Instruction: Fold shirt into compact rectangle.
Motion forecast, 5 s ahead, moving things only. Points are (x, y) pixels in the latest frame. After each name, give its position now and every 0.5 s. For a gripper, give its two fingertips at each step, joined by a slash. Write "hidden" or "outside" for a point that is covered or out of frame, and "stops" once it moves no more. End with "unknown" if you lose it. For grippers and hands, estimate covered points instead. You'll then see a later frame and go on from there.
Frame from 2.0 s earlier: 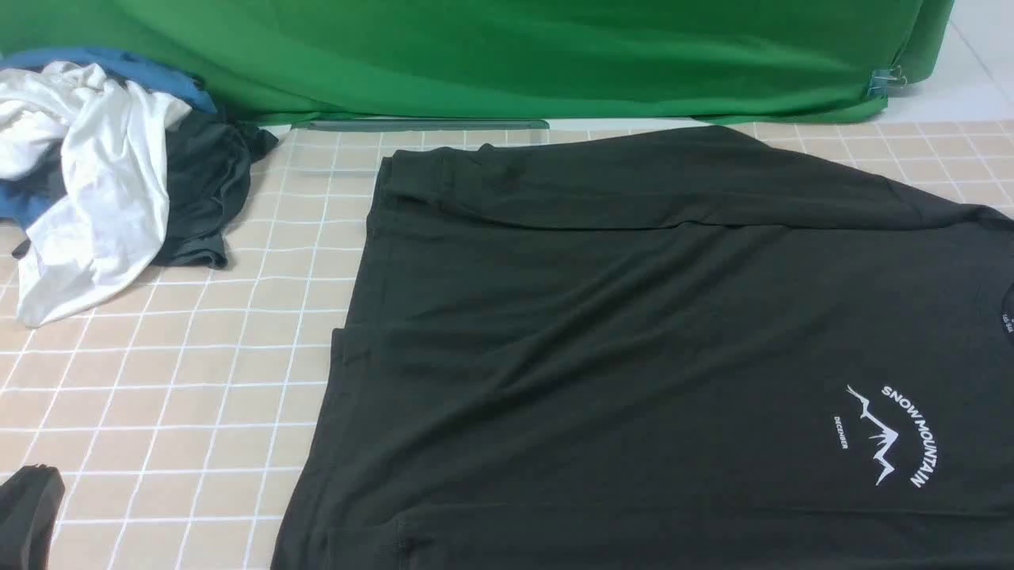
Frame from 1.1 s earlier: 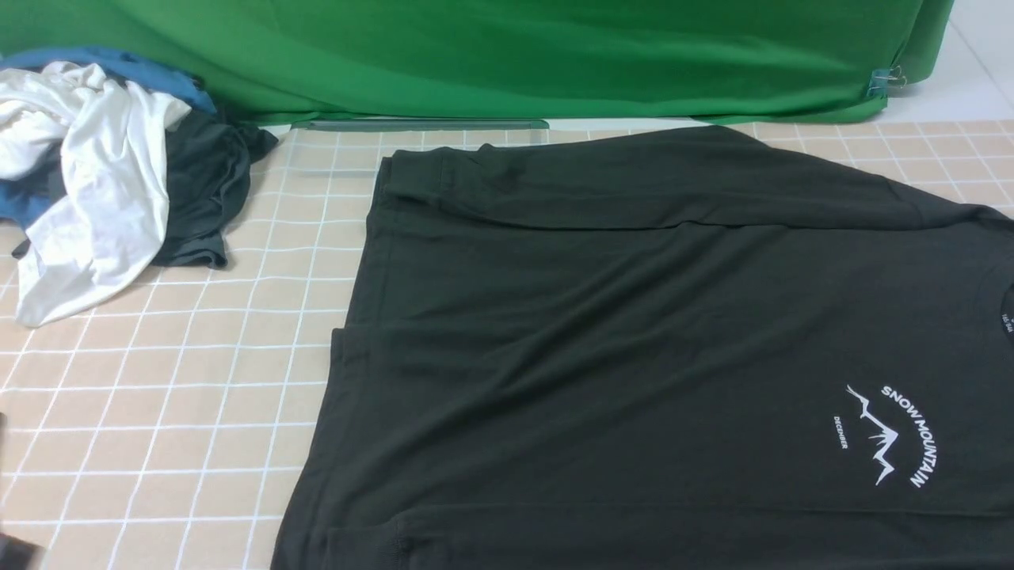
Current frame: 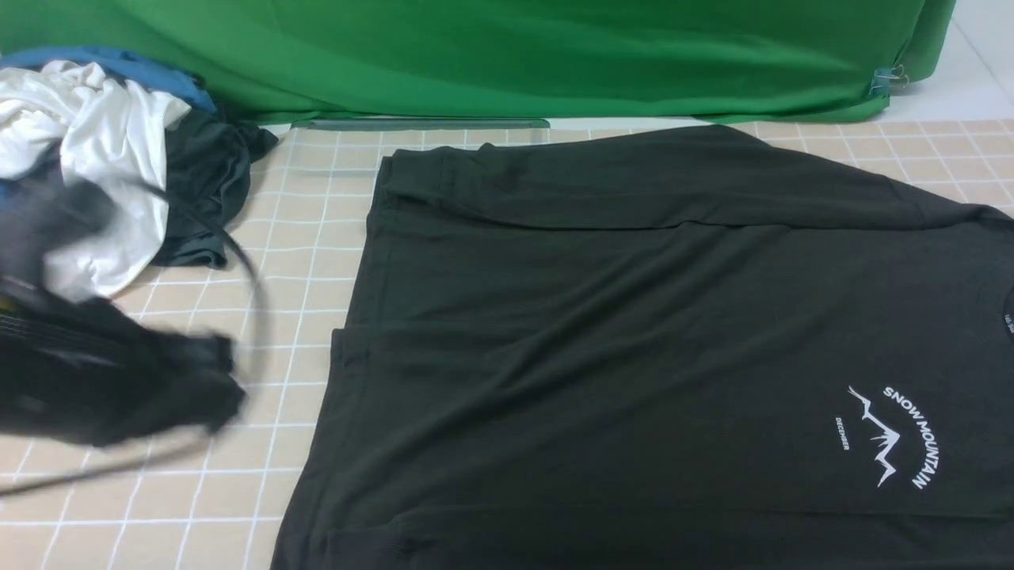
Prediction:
robot's left gripper: (241, 419)/(243, 419) (341, 561)/(347, 563) (313, 542)/(376, 568) (340, 565)/outside (351, 475)/(356, 477) (362, 291)/(367, 293) (353, 269)/(357, 271) (323, 277)/(345, 285) (378, 521)/(380, 522) (379, 535)/(381, 536) (374, 543)/(377, 543)
robot's right gripper: outside outside (990, 308)/(995, 307) (989, 306)/(995, 305) (989, 305)/(995, 304) (988, 305)/(996, 304) (986, 305)/(998, 304) (1007, 446)/outside (872, 510)/(940, 504) (877, 525)/(887, 524) outside

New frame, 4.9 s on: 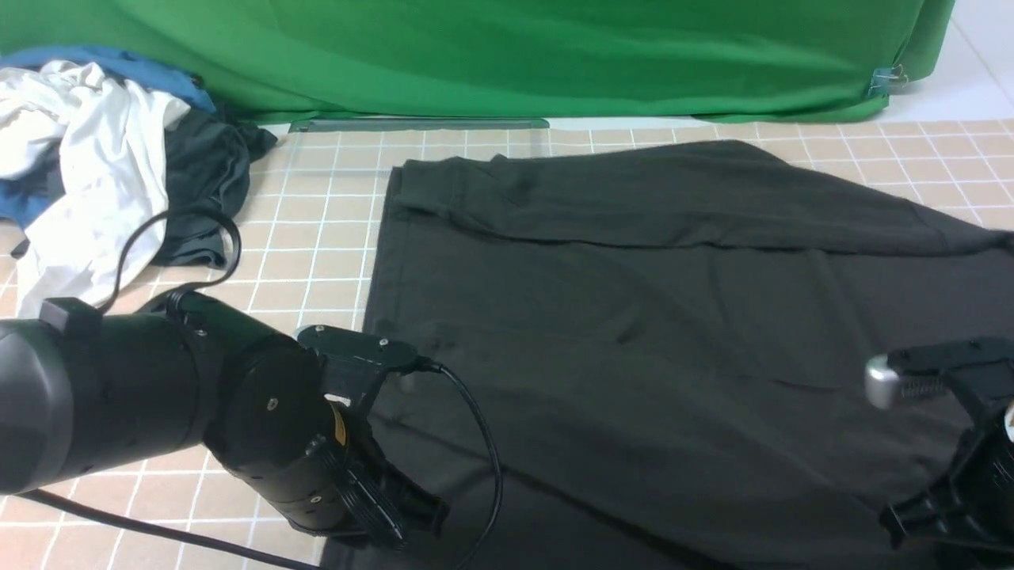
robot's left gripper: (376, 541)/(378, 542) (359, 295)/(362, 296) (405, 201)/(427, 201) (400, 218)/(445, 220) (437, 222)/(440, 222) (433, 149)/(435, 149) (363, 276)/(365, 276) (361, 333)/(372, 335) (375, 276)/(396, 280) (426, 285)/(428, 285) (427, 285)/(429, 286)
robot's right gripper: (953, 568)/(963, 566) outside outside outside outside outside (1011, 477)/outside outside outside (798, 193)/(844, 187) (766, 200)/(772, 198)

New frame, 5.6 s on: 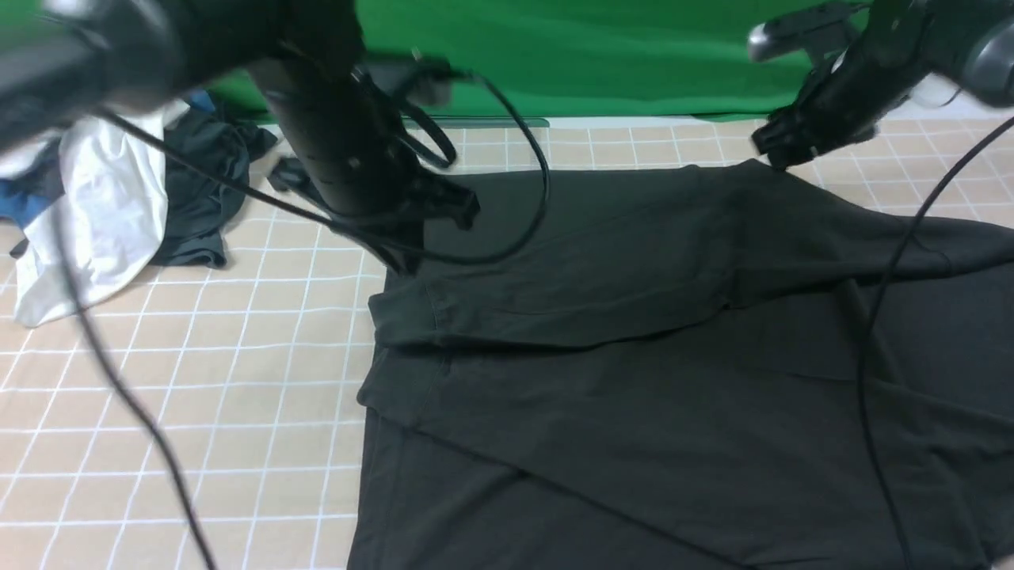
dark grey long-sleeved shirt: (689, 382) (689, 382) (689, 382) (685, 384) (679, 386) (673, 389) (672, 389) (674, 390) (676, 367) (671, 307) (672, 287)
robot's left gripper: (414, 268)/(416, 269) (370, 562)/(373, 563) outside outside outside outside outside outside (276, 374)/(282, 375) (339, 178)/(344, 178) (369, 182)/(373, 181)
robot's right gripper: (777, 154)/(819, 141) (930, 138)/(935, 137) outside outside outside outside outside outside (1002, 485)/(1012, 484) (882, 244)/(890, 243) (816, 220)/(829, 218)

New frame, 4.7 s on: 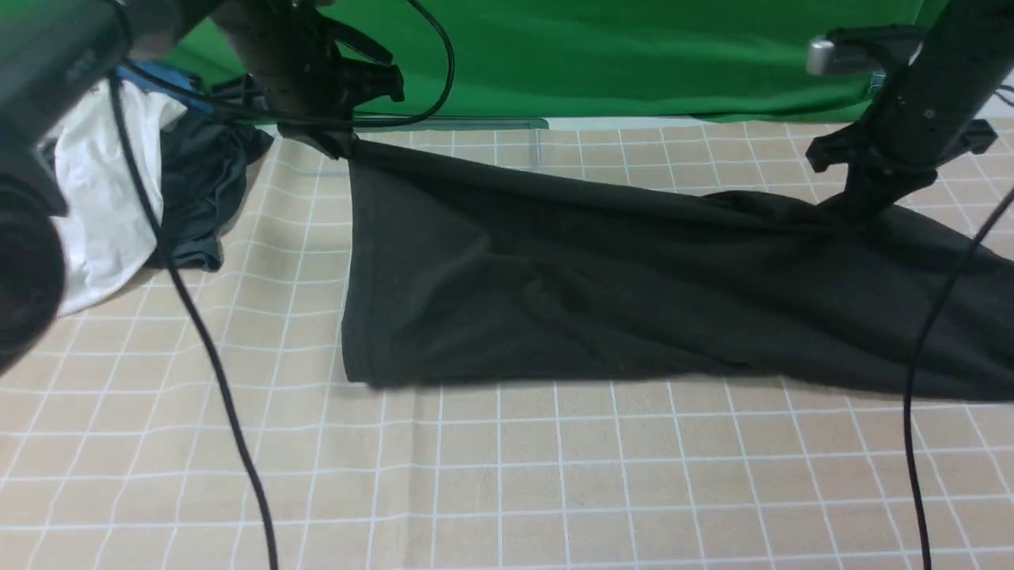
robot's left gripper: (351, 157)/(355, 156) (371, 174)/(377, 173) (384, 152)/(388, 153) (488, 267)/(490, 267) (466, 318)/(468, 319) (483, 315)/(484, 316) (484, 313)/(486, 314) (482, 316)/(484, 316) (482, 331)/(484, 331) (478, 346)/(480, 346) (477, 346)/(479, 347)
robot's right gripper: (848, 213)/(855, 212) (812, 204)/(842, 200) (749, 230)/(752, 229) (755, 187)/(758, 186) outside outside outside outside outside outside outside

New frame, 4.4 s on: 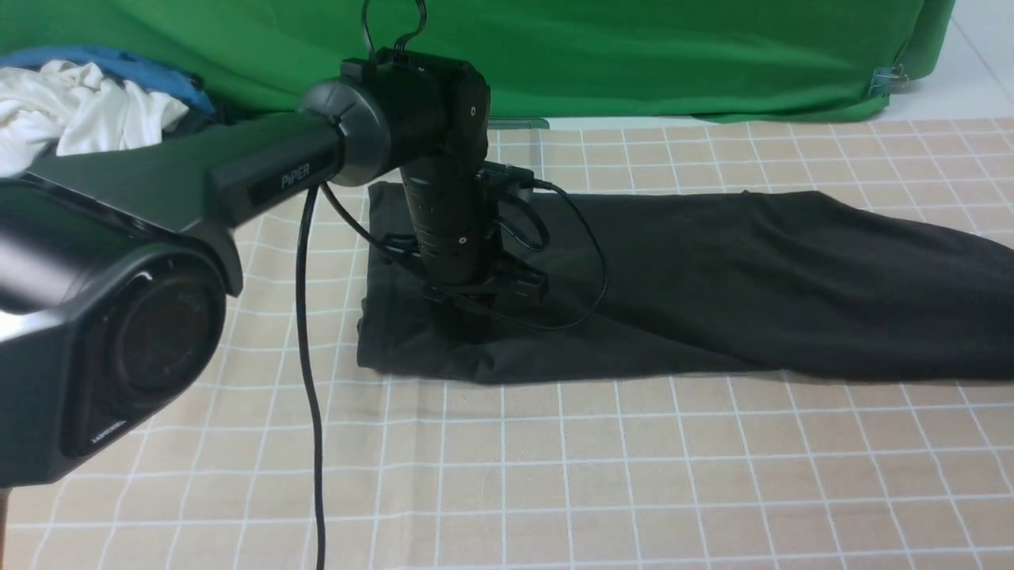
dark grey long-sleeved shirt: (680, 288) (679, 293) (678, 296) (678, 293) (678, 291) (678, 291) (679, 291) (681, 290) (669, 287) (650, 281) (630, 276)
robot's left gripper: (482, 346)/(483, 346) (476, 346)/(478, 346) (464, 282)/(466, 282) (427, 331)/(429, 332) (405, 325)/(407, 326) (371, 268)/(373, 269) (345, 410)/(348, 410) stops
robot's right gripper: outside outside outside (861, 217)/(864, 217) (852, 189)/(856, 189) outside outside outside outside (985, 125)/(997, 128) (597, 153)/(607, 153)

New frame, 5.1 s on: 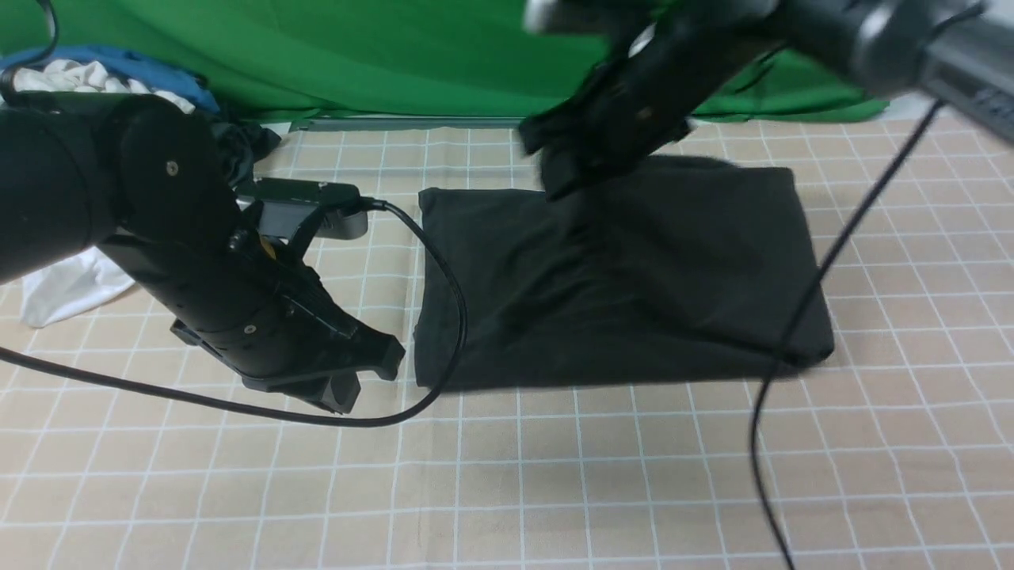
dark grey long-sleeved shirt: (626, 277) (614, 280) (601, 283) stops
robot's left gripper: (348, 410)/(351, 410) (344, 396)/(346, 397) (391, 273)/(394, 273) (470, 287)/(472, 287) (420, 276)/(422, 276) (394, 254)/(416, 255) (423, 289)/(435, 290) (424, 210)/(428, 211) (404, 259)/(422, 263) (404, 204)/(440, 211) (461, 309)/(463, 309)
robot's right gripper: (539, 184)/(549, 183) (422, 240)/(449, 239) (621, 132)/(628, 130) (694, 308)/(697, 307) (719, 357)/(723, 355) (716, 325)/(720, 323) (713, 319)/(716, 318) (710, 316)/(714, 314) (707, 310)/(711, 308) (715, 325)/(719, 323) (759, 338)/(764, 337)

